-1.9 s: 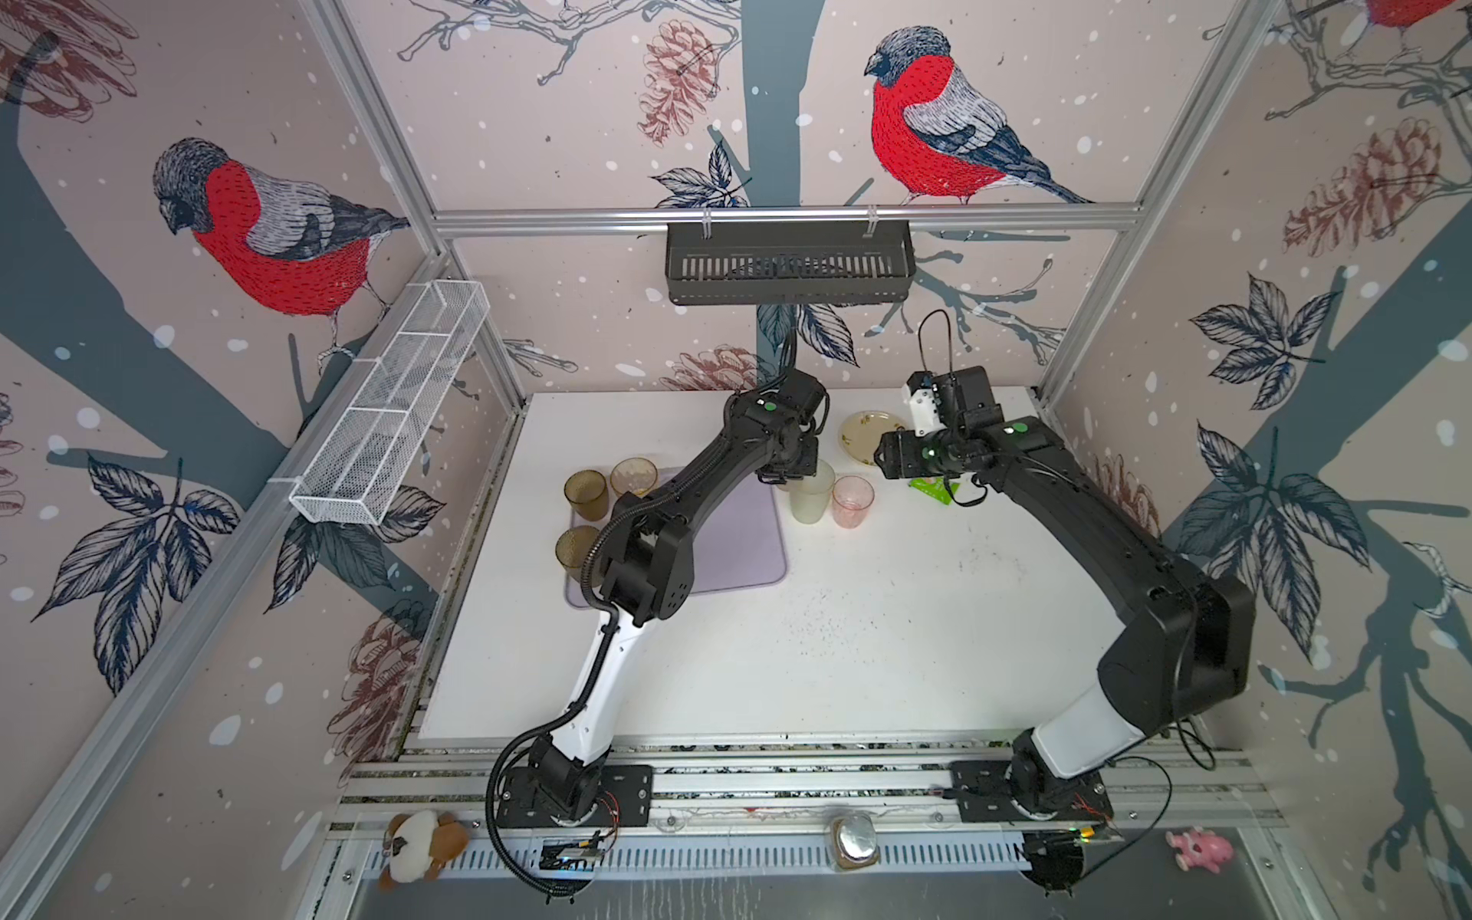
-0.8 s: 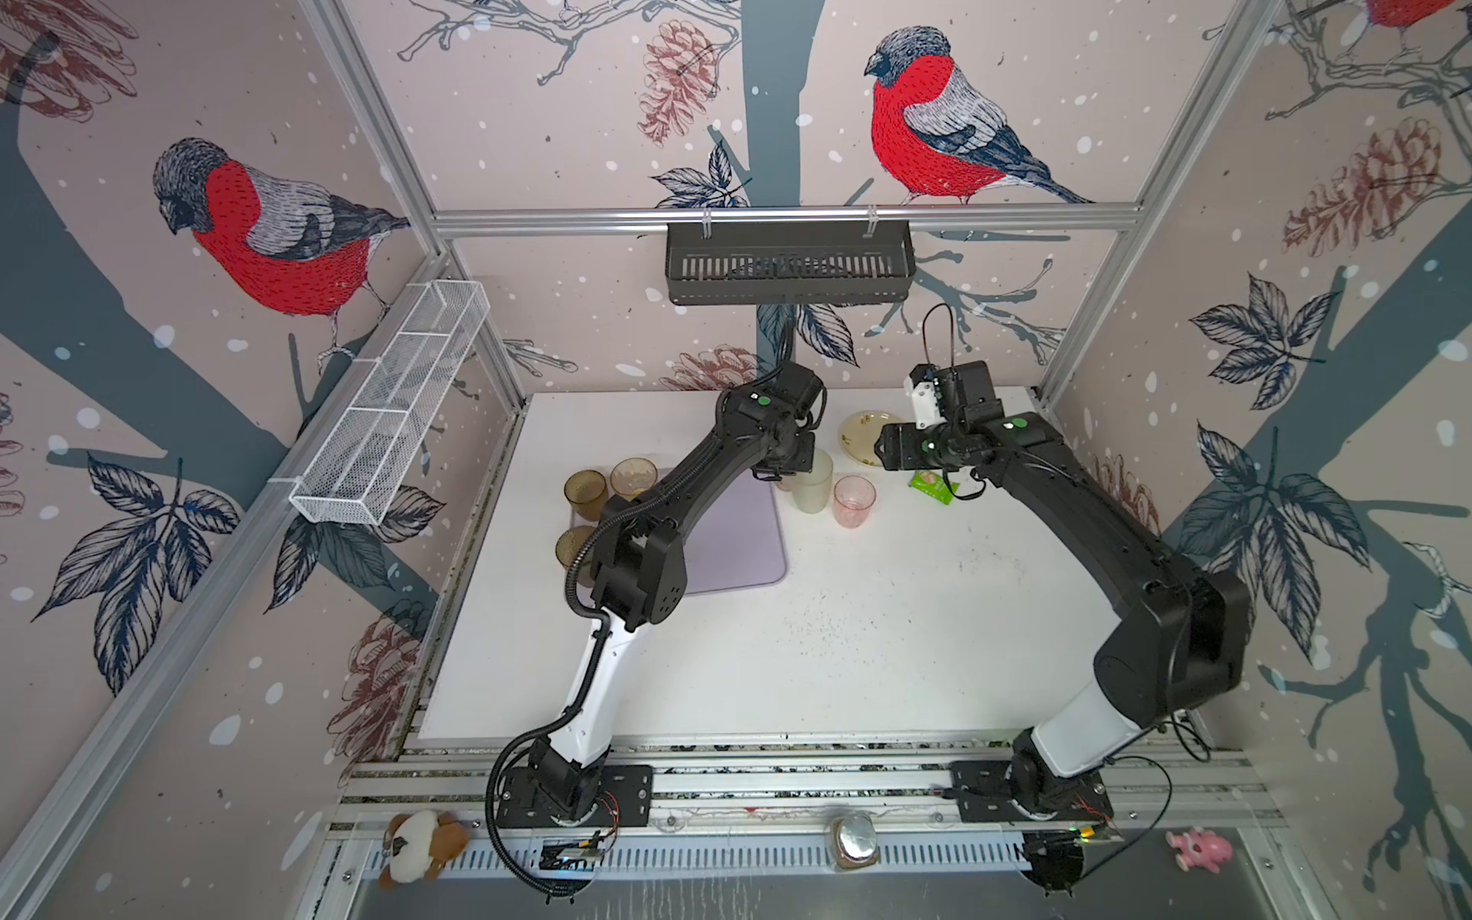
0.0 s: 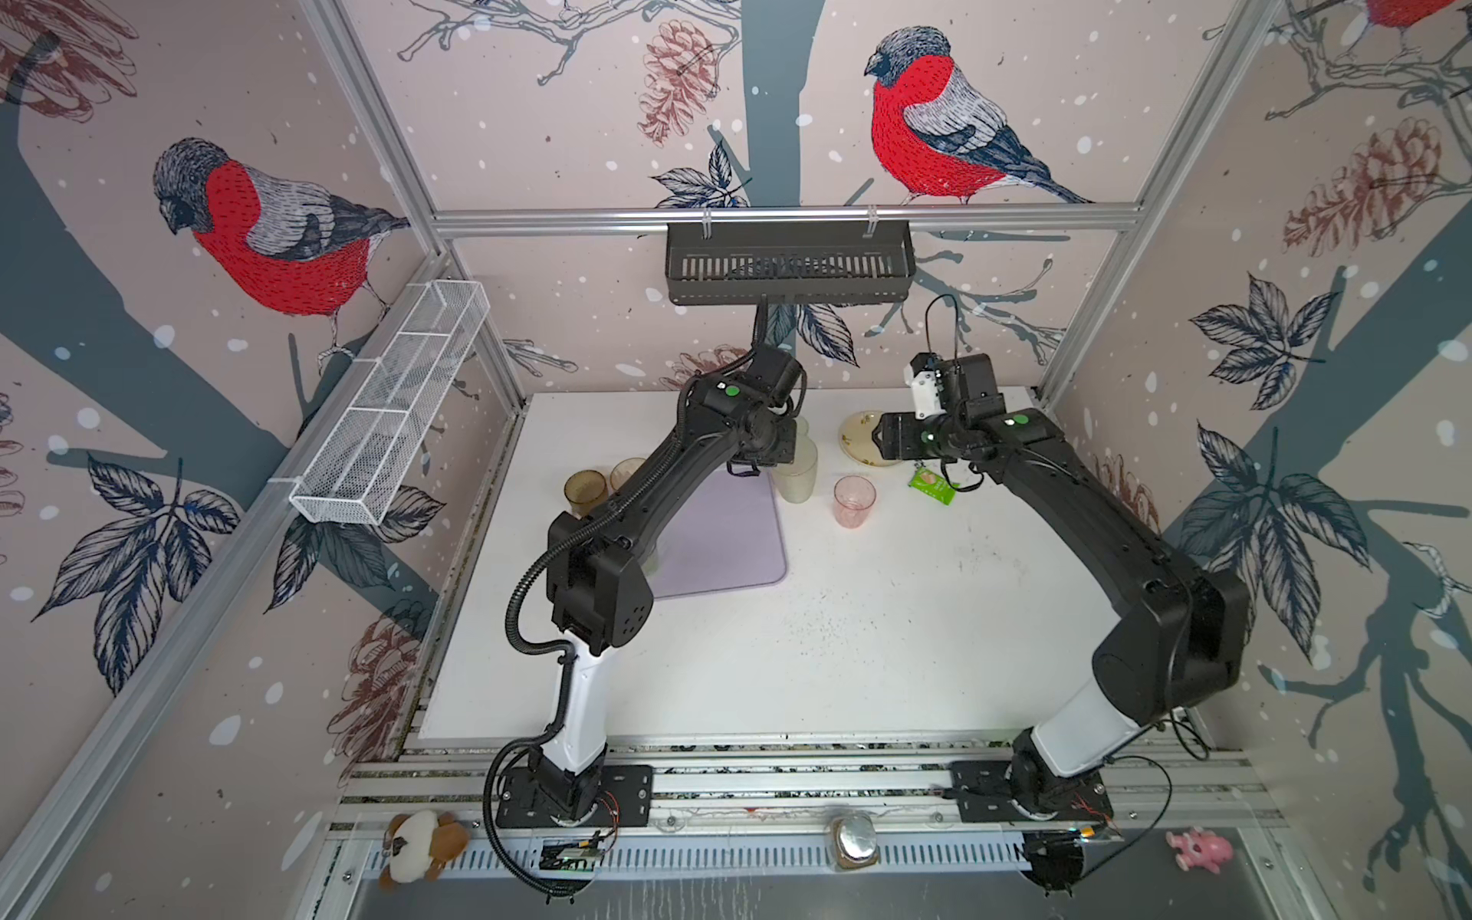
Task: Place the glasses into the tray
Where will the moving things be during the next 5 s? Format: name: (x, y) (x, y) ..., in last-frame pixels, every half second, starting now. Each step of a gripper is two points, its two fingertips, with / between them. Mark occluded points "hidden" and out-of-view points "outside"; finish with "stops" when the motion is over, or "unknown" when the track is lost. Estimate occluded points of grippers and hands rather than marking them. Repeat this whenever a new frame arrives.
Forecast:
pale frosted tall glass: (794, 467) (752, 472) (730, 463) (708, 460) (694, 463) (691, 467) stops
robot's left gripper: (769, 453)/(772, 453) (726, 461)/(728, 461) (698, 452)/(701, 452) (684, 450)/(687, 449) (669, 449)/(672, 449) (668, 454)/(671, 454) (662, 460)/(665, 459) stops
robot's right gripper: (874, 431)/(913, 430) (869, 431)/(909, 429) (828, 437)/(877, 426) (800, 444)/(847, 424) (761, 474)/(802, 441) stops

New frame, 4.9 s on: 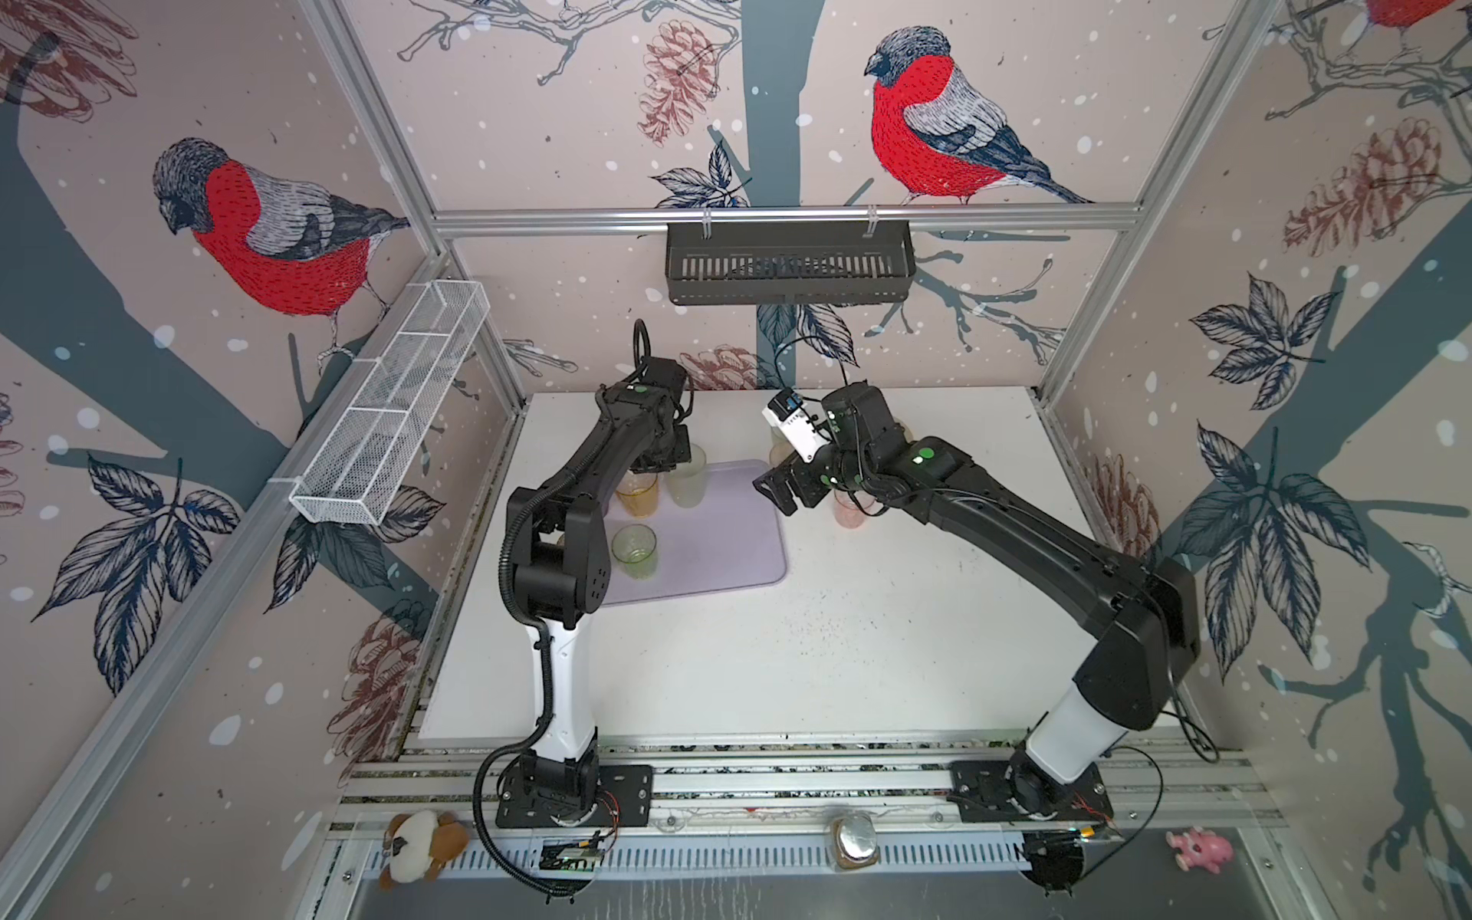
robot's left gripper: (661, 465)/(665, 464) (657, 463)/(666, 462) (651, 452)/(668, 450) (663, 438)/(687, 435) (700, 431)/(727, 428) (733, 443)/(764, 439) (749, 454)/(780, 450) (757, 460)/(783, 456) stops
robot's right gripper: (754, 482)/(793, 445) (754, 482)/(793, 445) (755, 480)/(794, 444) (775, 457)/(819, 426) (816, 431)/(863, 413) (846, 432)/(895, 423) (851, 438)/(900, 431) (857, 444)/(907, 437) stops

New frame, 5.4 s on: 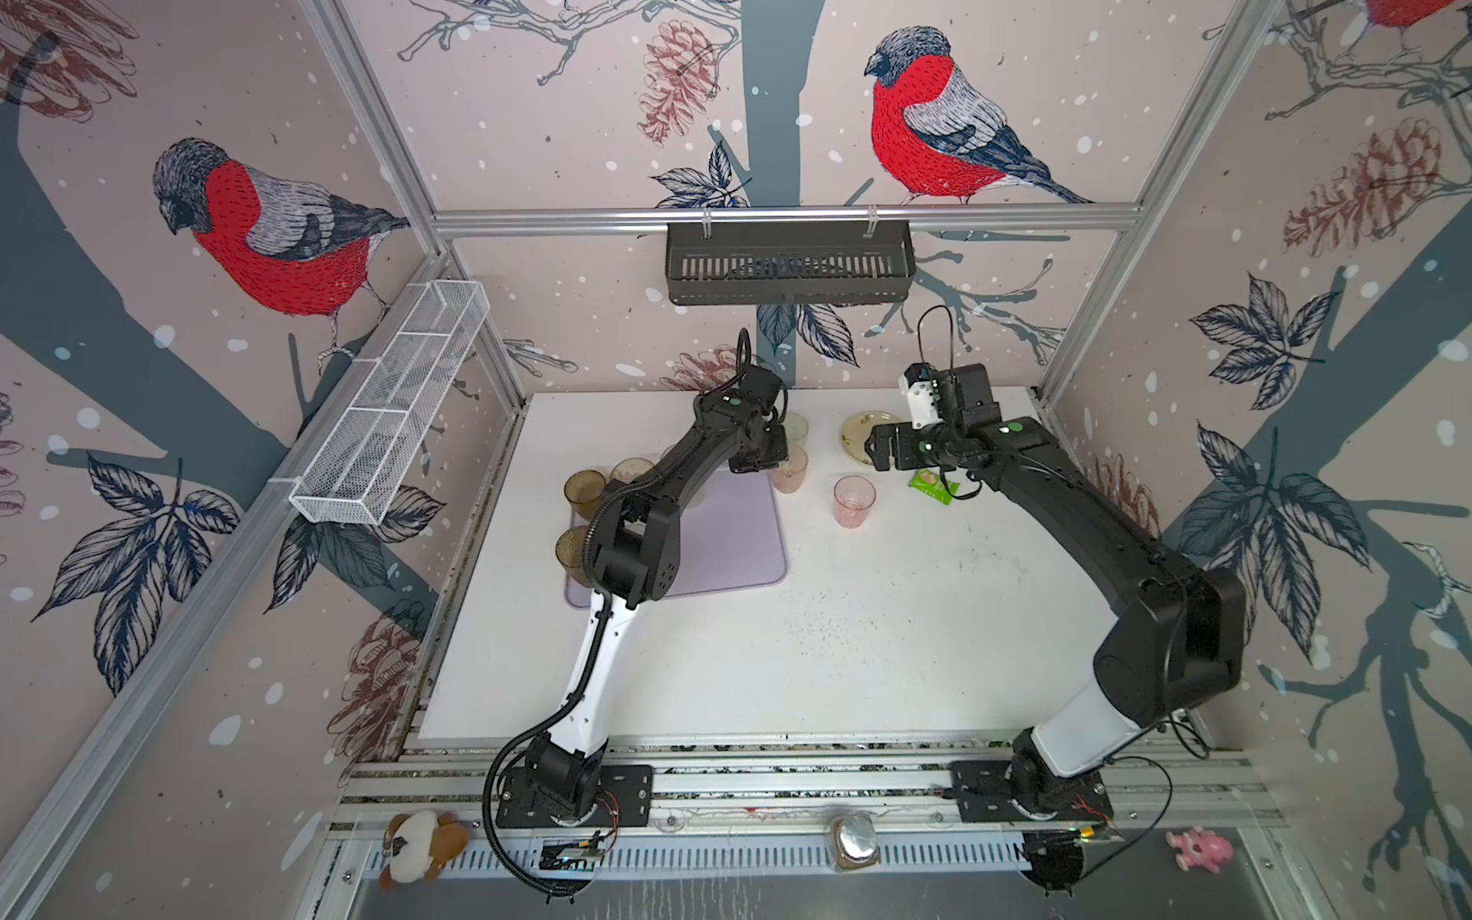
peach-pink glass: (789, 467) (791, 465) (791, 455) (789, 444) (777, 449) (761, 467) (743, 495) (720, 520) (701, 527) stops
robot's left gripper: (769, 463)/(776, 462) (770, 462)/(774, 462) (770, 452)/(773, 452) (767, 439)/(770, 438) (753, 445)/(756, 445) (738, 464)/(742, 463) (718, 488)/(722, 488) (696, 514)/(699, 513) (676, 521)/(679, 521) stops
robot's right gripper: (867, 442)/(917, 437) (867, 442)/(917, 437) (867, 443)/(916, 438) (866, 442)/(916, 437) (863, 442)/(912, 438) (851, 451)/(897, 445) (813, 471)/(854, 451) (803, 481)/(841, 457) (796, 483)/(833, 458) stops

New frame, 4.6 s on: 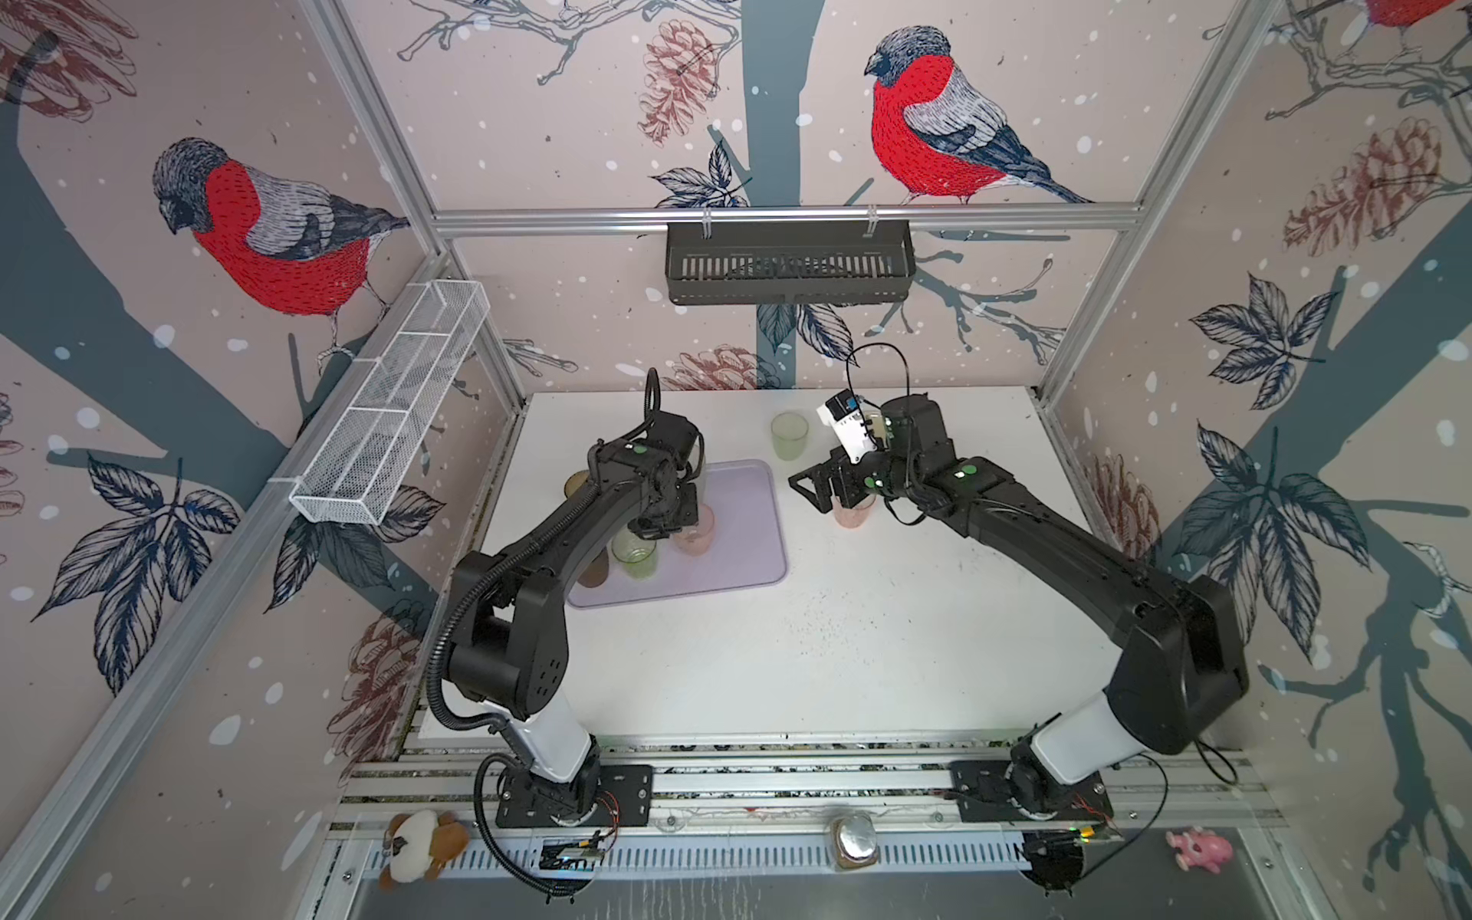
robot's left gripper: (670, 524)/(673, 524) (669, 528)/(672, 528) (668, 536)/(671, 535) (668, 539)/(671, 538) (668, 542)/(670, 541) (666, 542)/(672, 541) (664, 540)/(675, 539) (657, 532)/(684, 529) (658, 501)/(690, 496) (683, 477)/(721, 472) (707, 461)/(761, 456)
robot's right gripper: (791, 479)/(828, 453) (789, 477)/(826, 450) (788, 475)/(825, 449) (789, 474)/(826, 447) (791, 476)/(828, 449) (792, 475)/(830, 449) (793, 469)/(831, 443) (797, 460)/(836, 434) (820, 443)/(862, 427) (844, 452)/(890, 444) (859, 463)/(905, 461)

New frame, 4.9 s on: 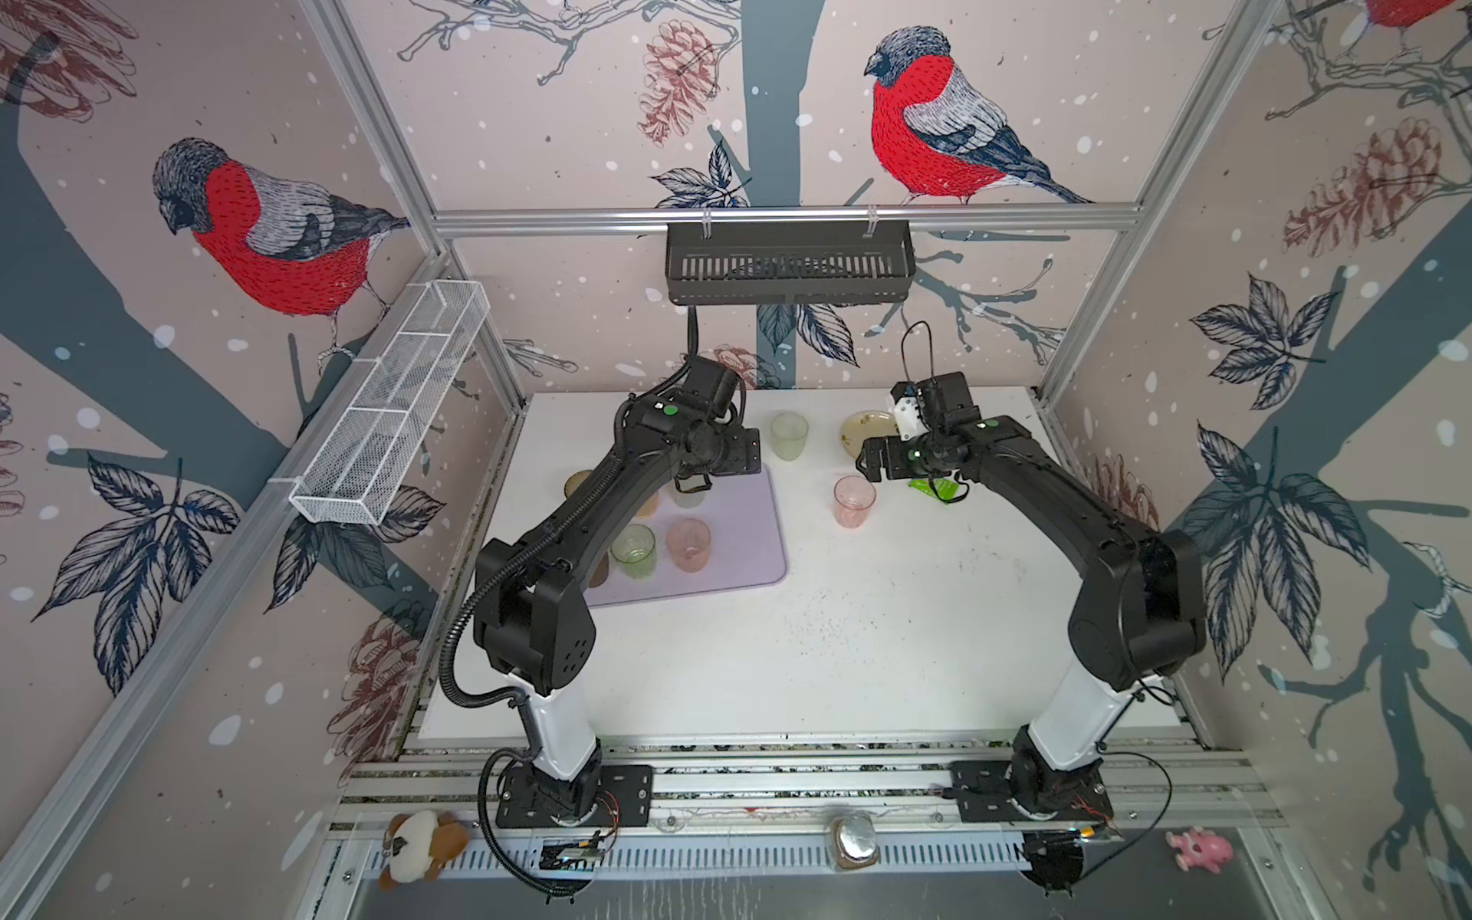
robot's left gripper: (704, 464)/(755, 459) (729, 451)/(785, 446) (736, 457)/(792, 453) (732, 464)/(788, 460) stops
robot's right gripper: (857, 460)/(903, 457) (864, 471)/(909, 470) (864, 481)/(903, 478) (860, 491)/(887, 488) (863, 491)/(880, 488) (865, 492)/(877, 490) (868, 491)/(876, 490) (870, 493)/(875, 492) (871, 490)/(874, 490) (870, 486)/(872, 485) (856, 473)/(858, 472)

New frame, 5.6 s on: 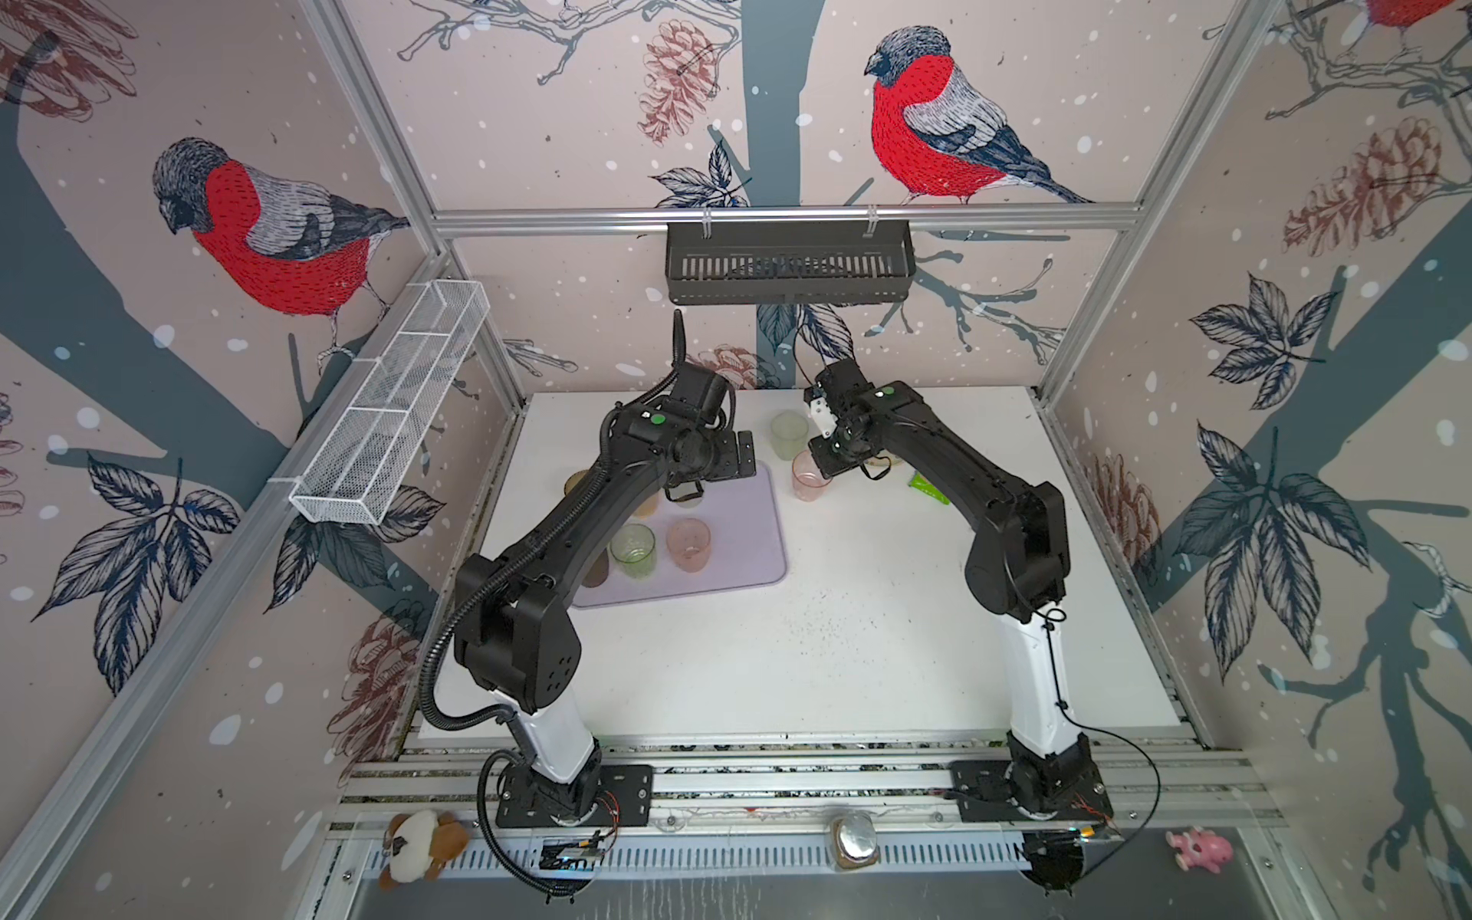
pink glass: (810, 476) (783, 474) (764, 470) (752, 468) stops
robot's left gripper: (692, 471)/(749, 462) (666, 472)/(725, 462) (639, 488)/(701, 478) (629, 495)/(691, 484) stops
robot's right gripper: (823, 460)/(825, 460) (797, 456)/(798, 455) (775, 459)/(776, 458) (767, 457)/(768, 456) (759, 457)/(761, 457) stops

